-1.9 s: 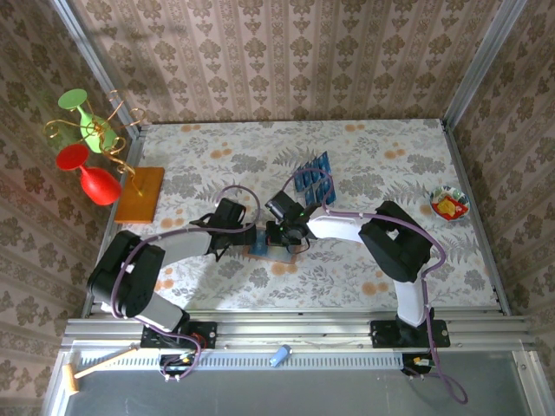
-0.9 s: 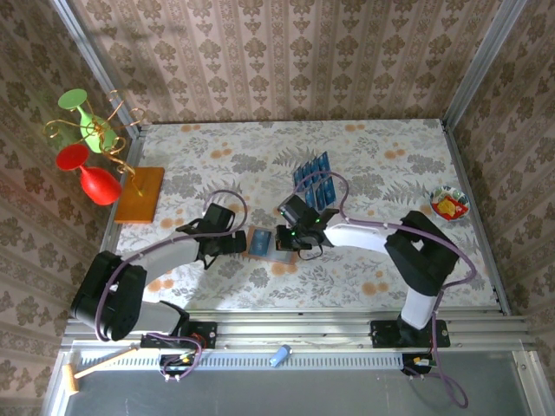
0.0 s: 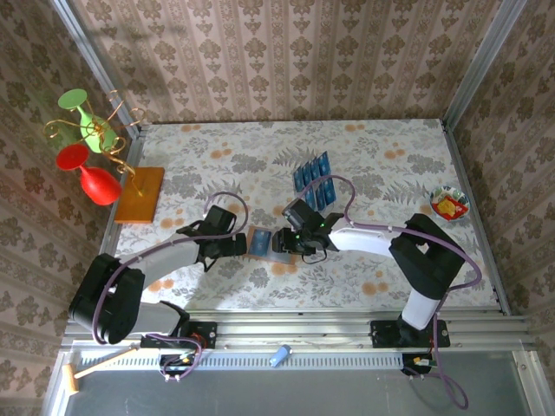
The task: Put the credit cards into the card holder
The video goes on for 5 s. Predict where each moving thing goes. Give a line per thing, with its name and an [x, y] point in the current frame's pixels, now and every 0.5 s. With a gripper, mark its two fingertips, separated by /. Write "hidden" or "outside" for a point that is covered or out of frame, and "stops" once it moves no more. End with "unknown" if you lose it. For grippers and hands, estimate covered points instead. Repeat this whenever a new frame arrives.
robot's left gripper: [209, 246]/[238, 244] [210, 246]/[240, 244] [216, 241]/[246, 241] [225, 239]/[254, 241] [236, 241]/[264, 246] [237, 243]/[265, 248] [238, 237]/[267, 242] [240, 237]/[269, 242] [239, 241]/[267, 246] stops
robot's right gripper: [276, 246]/[290, 248] [282, 246]/[287, 247] [288, 244]/[289, 244] [282, 243]/[283, 243] [281, 242]/[282, 242] [281, 241]/[283, 241] [285, 235]/[285, 235] [281, 240]/[282, 240] [280, 241]/[281, 241] [279, 236]/[285, 237] [277, 236]/[287, 238]

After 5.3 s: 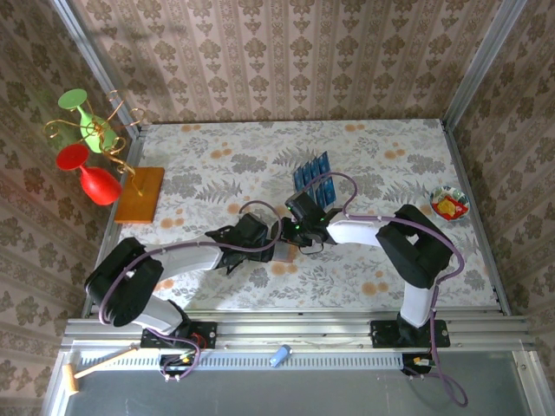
robot's left gripper: [237, 241]/[266, 246] [234, 236]/[264, 241] [231, 239]/[260, 244] [232, 242]/[261, 247] [232, 242]/[261, 247] [232, 242]/[261, 247] [232, 242]/[261, 247] [232, 242]/[261, 247] [221, 228]/[252, 229] [206, 224]/[237, 222] [205, 226]/[236, 223]
robot's right gripper: [274, 235]/[286, 239] [271, 234]/[282, 238] [269, 235]/[278, 239] [268, 235]/[278, 239] [272, 238]/[282, 243] [271, 237]/[282, 242] [269, 233]/[279, 237] [265, 232]/[273, 235] [260, 234]/[270, 237] [242, 231]/[252, 233] [239, 240]/[249, 243]

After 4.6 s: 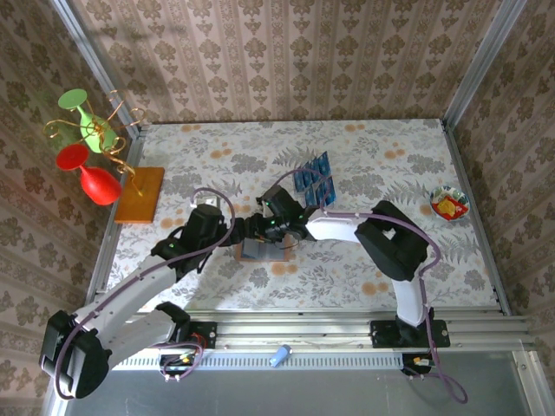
tan card holder with clear sleeves: [263, 246] [260, 246] [261, 246] [261, 246] [271, 247] [279, 248] stops
robot's left gripper: [206, 225]/[237, 222] [204, 226]/[235, 224] [208, 236]/[238, 234] [208, 236]/[239, 235] [213, 235]/[244, 236] [219, 234]/[249, 237] stops
robot's right gripper: [241, 234]/[250, 236] [241, 240]/[251, 242] [279, 229]/[291, 231] [297, 239]/[302, 239] [313, 239]/[314, 239] [320, 212]/[332, 213] [311, 192]/[321, 192] [313, 189]/[322, 188] [320, 192]/[328, 190] [320, 195]/[325, 194] [320, 192]/[321, 192]

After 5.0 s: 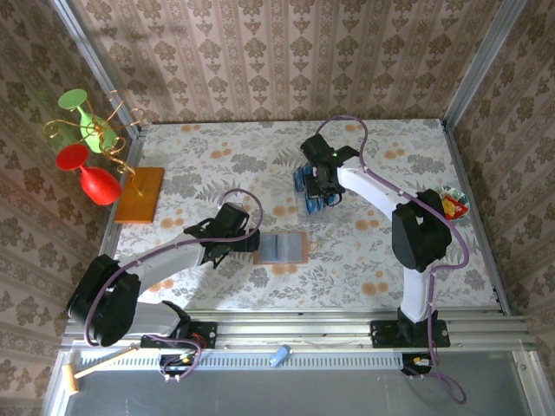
blue credit card: [318, 197] [323, 193] [297, 225] [288, 238] [288, 240] [289, 243] [288, 242] [286, 238] [284, 238] stops
robot's left gripper: [222, 234]/[252, 236] [222, 234]/[252, 237] [224, 236]/[253, 241] [226, 239]/[255, 246] stops
robot's right gripper: [320, 192]/[321, 192] [323, 185]/[324, 185] [300, 223]/[301, 223] [292, 235]/[293, 235] [292, 237]/[293, 237] [294, 240]/[295, 240] [293, 238]/[294, 238] [291, 237]/[292, 237] [288, 235]/[289, 235] [289, 236]/[289, 236] [289, 239]/[290, 240]

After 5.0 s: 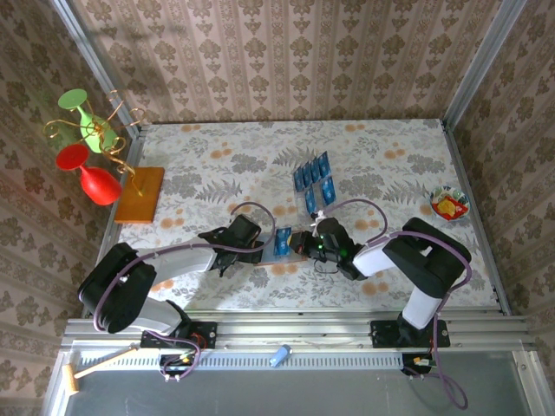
blue credit card: [283, 242] [282, 246] [281, 247] [280, 248] [277, 248] [279, 248] [281, 248] [280, 248] [278, 249] [275, 249] [272, 249]
robot's right gripper: [289, 239]/[290, 240] [289, 244]/[289, 244] [288, 246]/[289, 247] [285, 246]/[286, 246] [280, 244]/[283, 246] [278, 240]/[292, 245] [290, 232]/[293, 232] [294, 242]/[295, 242] [289, 244]/[290, 244] [281, 244]/[282, 244] [273, 244]/[274, 244]

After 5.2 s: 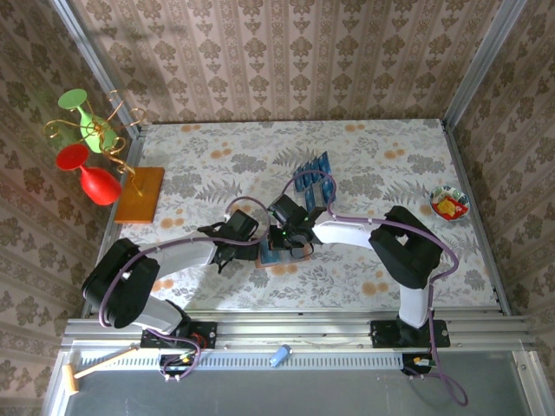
robot's left gripper: [220, 243]/[250, 247] [214, 239]/[244, 241] [212, 239]/[242, 242] [211, 239]/[241, 242] [227, 236]/[257, 239] [240, 239]/[270, 242] [244, 239]/[274, 242] [247, 239]/[277, 242] [247, 243]/[277, 247] stops
robot's right gripper: [272, 244]/[272, 244] [280, 245]/[281, 245] [279, 248]/[279, 248] [276, 244]/[280, 244] [290, 229]/[296, 229] [290, 234]/[294, 234] [291, 237]/[294, 237] [286, 240]/[288, 240] [286, 240]/[288, 240] [286, 236]/[294, 237] [289, 238]/[298, 239]

